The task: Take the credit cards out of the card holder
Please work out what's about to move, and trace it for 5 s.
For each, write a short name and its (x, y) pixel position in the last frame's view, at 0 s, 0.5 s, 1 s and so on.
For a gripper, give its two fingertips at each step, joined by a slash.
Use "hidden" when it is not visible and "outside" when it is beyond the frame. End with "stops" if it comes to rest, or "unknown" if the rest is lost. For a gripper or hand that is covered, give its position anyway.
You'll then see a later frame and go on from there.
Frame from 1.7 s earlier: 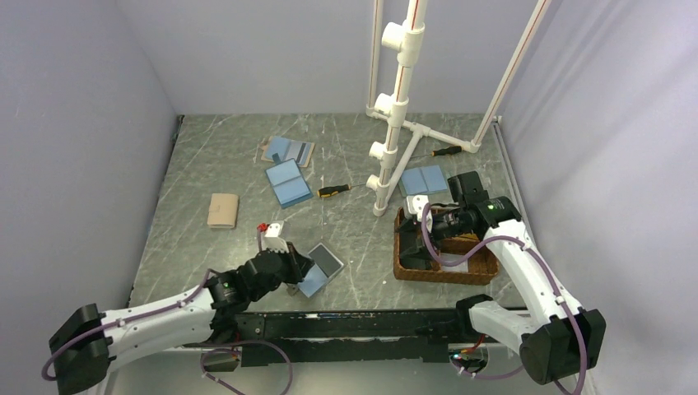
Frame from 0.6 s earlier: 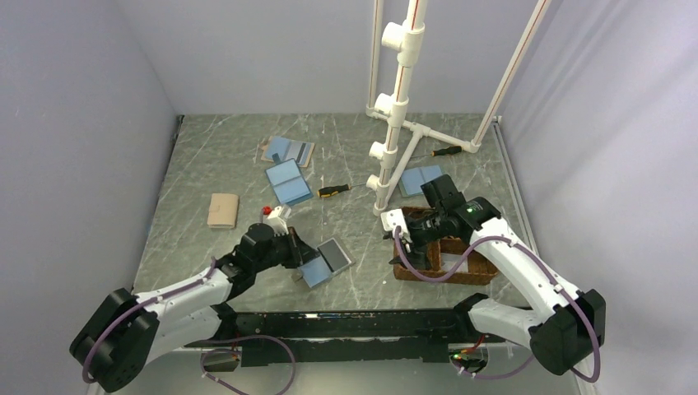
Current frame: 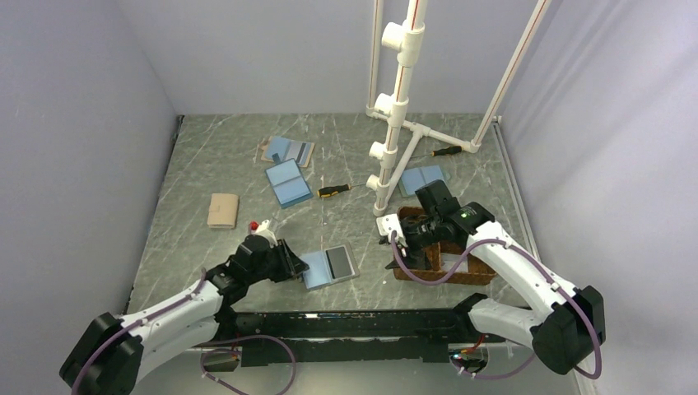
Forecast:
plain black credit card: (339, 262) (339, 262) (339, 262) (339, 262) (339, 262) (339, 262) (339, 262) (337, 262) (336, 263) (331, 264) (325, 265)
robot's left gripper: (302, 267)/(307, 265) (290, 262)/(308, 256) (302, 255)/(314, 248) (310, 257)/(321, 250) (316, 257)/(326, 251) (322, 260)/(332, 254) (323, 264)/(331, 259) (324, 264)/(332, 259) (327, 263)/(327, 263) (322, 264)/(322, 264) (317, 265)/(317, 265)
robot's right gripper: (386, 267)/(380, 245) (384, 271)/(377, 249) (369, 269)/(364, 255) (348, 253)/(348, 250) (348, 249)/(348, 248) (347, 249)/(347, 249) (348, 254)/(348, 254) (346, 258)/(346, 258) stops

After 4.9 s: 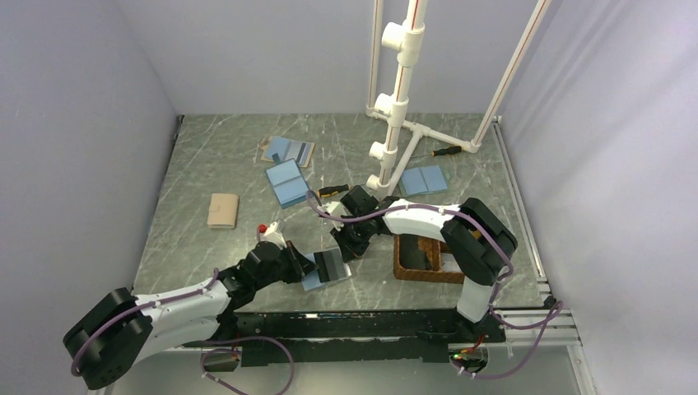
plain black credit card: (325, 265) (323, 266) (323, 266) (314, 266) (305, 267) (312, 265) (327, 263) (342, 266) (350, 268) (362, 266) (402, 249)
robot's left gripper: (317, 265)/(317, 265) (315, 267)/(320, 264) (318, 265)/(322, 262) (314, 262)/(314, 262) (297, 265)/(297, 265) (308, 263)/(308, 263) (324, 260)/(324, 260) (339, 263)/(339, 263) (348, 265)/(348, 265) (339, 251)/(347, 264) (307, 249)/(326, 264)
robot's right gripper: (344, 261)/(344, 261) (343, 261)/(343, 261) (343, 261)/(343, 261) (343, 261)/(343, 261) (344, 266)/(344, 266) (348, 268)/(348, 265) (357, 265)/(355, 258) (360, 262)/(356, 248) (359, 267)/(354, 253) (362, 267)/(362, 267) (405, 241)/(405, 241)

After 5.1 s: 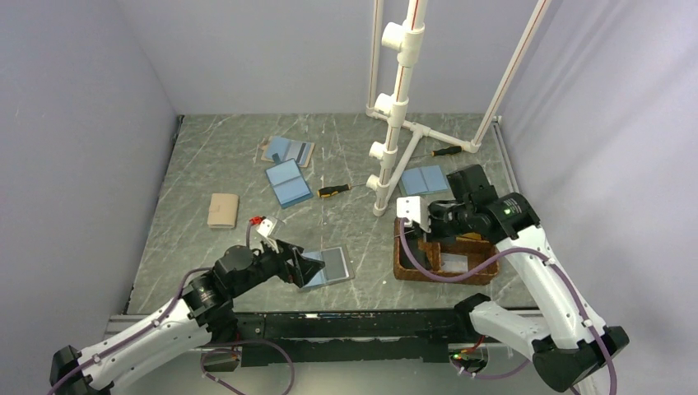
robot's left gripper: (303, 249)/(323, 262) (299, 256)/(321, 264) (295, 255)/(317, 262) (295, 257)/(318, 264) (301, 257)/(321, 262) (304, 262)/(325, 265) (306, 262)/(327, 262) (305, 261)/(327, 257) (311, 262)/(334, 257) (318, 264)/(340, 261) (319, 264)/(343, 261)
robot's right gripper: (418, 235)/(418, 235) (432, 226)/(432, 226) (428, 226)/(428, 224) (417, 243)/(418, 235) (399, 252)/(397, 226) (394, 268)/(388, 242) (390, 267)/(384, 242) stops

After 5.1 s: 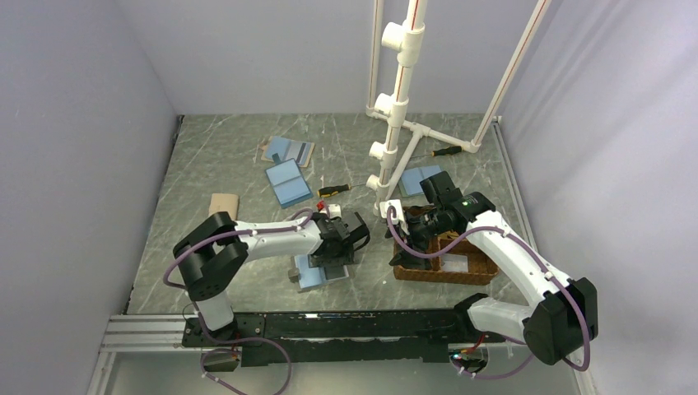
open card holder with blue and clear sleeves: (322, 270) (322, 270) (315, 272) (307, 273) (307, 273) (310, 271) (315, 268) stops
robot's left gripper: (320, 263)/(343, 261) (321, 264)/(341, 261) (312, 269)/(330, 266) (305, 268)/(320, 261) (304, 269)/(318, 262) (307, 266)/(319, 259) (313, 263)/(324, 256) (314, 264)/(329, 255) (313, 263)/(327, 256) (310, 267)/(321, 262) (301, 273)/(307, 270)
robot's right gripper: (390, 263)/(386, 238) (390, 263)/(386, 238) (390, 263)/(386, 238) (390, 263)/(385, 238) (364, 264)/(364, 262) (337, 258)/(337, 258) (331, 266)/(331, 266) (328, 268)/(328, 268) (322, 267)/(322, 267) (317, 268)/(317, 268) (317, 259)/(317, 259)

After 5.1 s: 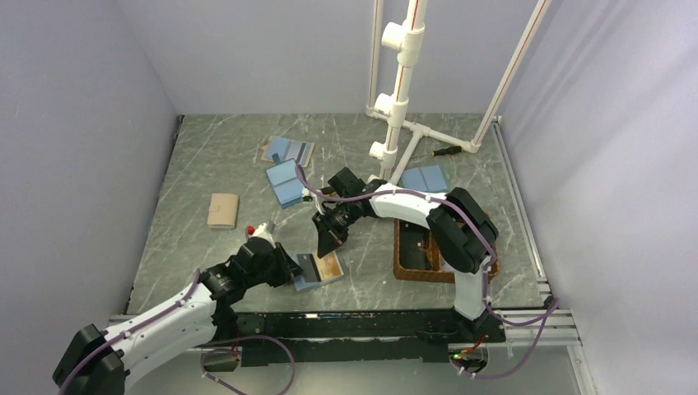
open card holder with blue and clear sleeves: (317, 270) (318, 261) (320, 253) (322, 252) (320, 250) (324, 249) (323, 250) (320, 252) (318, 254) (305, 258) (295, 273)
black credit card with chip: (308, 267) (310, 260) (312, 253) (317, 251) (317, 248) (319, 248) (316, 249) (319, 251) (321, 253) (323, 256) (326, 265)
robot's left gripper: (302, 271)/(304, 271) (305, 265)/(305, 265) (306, 257)/(306, 257) (312, 255)/(312, 255) (313, 254)/(313, 254) (314, 253)/(314, 253) (310, 254)/(311, 254) (309, 256)/(310, 256) (304, 257)/(304, 257) (292, 261)/(292, 261) (289, 265)/(289, 265)
robot's right gripper: (318, 257)/(318, 256) (323, 258)/(323, 257) (325, 250)/(325, 247) (326, 245)/(327, 242) (325, 247)/(326, 244) (325, 247)/(325, 246) (325, 248)/(325, 248) (326, 251)/(326, 251) (327, 252)/(327, 252) (329, 255)/(329, 255) (331, 264)/(331, 264)

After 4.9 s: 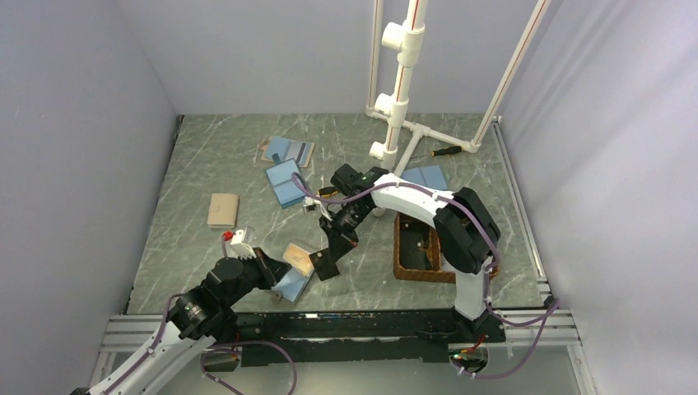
open card holder with blue and clear sleeves: (294, 273) (299, 271) (302, 269) (304, 267) (305, 267) (305, 267) (306, 267) (307, 267) (310, 267) (316, 268) (321, 271)
black credit card with chip: (324, 264) (349, 264) (386, 249) (411, 231) stops
robot's left gripper: (289, 264)/(289, 264) (293, 265)/(293, 265) (297, 263)/(297, 263) (298, 260)/(298, 260) (299, 261)/(299, 261) (300, 262)/(300, 262) (300, 262)/(300, 262) (301, 262)/(301, 262) (303, 262)/(303, 262) (311, 263)/(311, 263) (321, 262)/(321, 262)
robot's right gripper: (330, 263)/(330, 263) (352, 266)/(352, 266) (395, 245)/(395, 245) (423, 235)/(423, 235) (427, 231)/(427, 231) (428, 233)/(428, 233) (427, 233)/(428, 232) (429, 232)/(430, 230) (429, 230)/(430, 228) (426, 227)/(428, 223) (414, 235)/(416, 221)

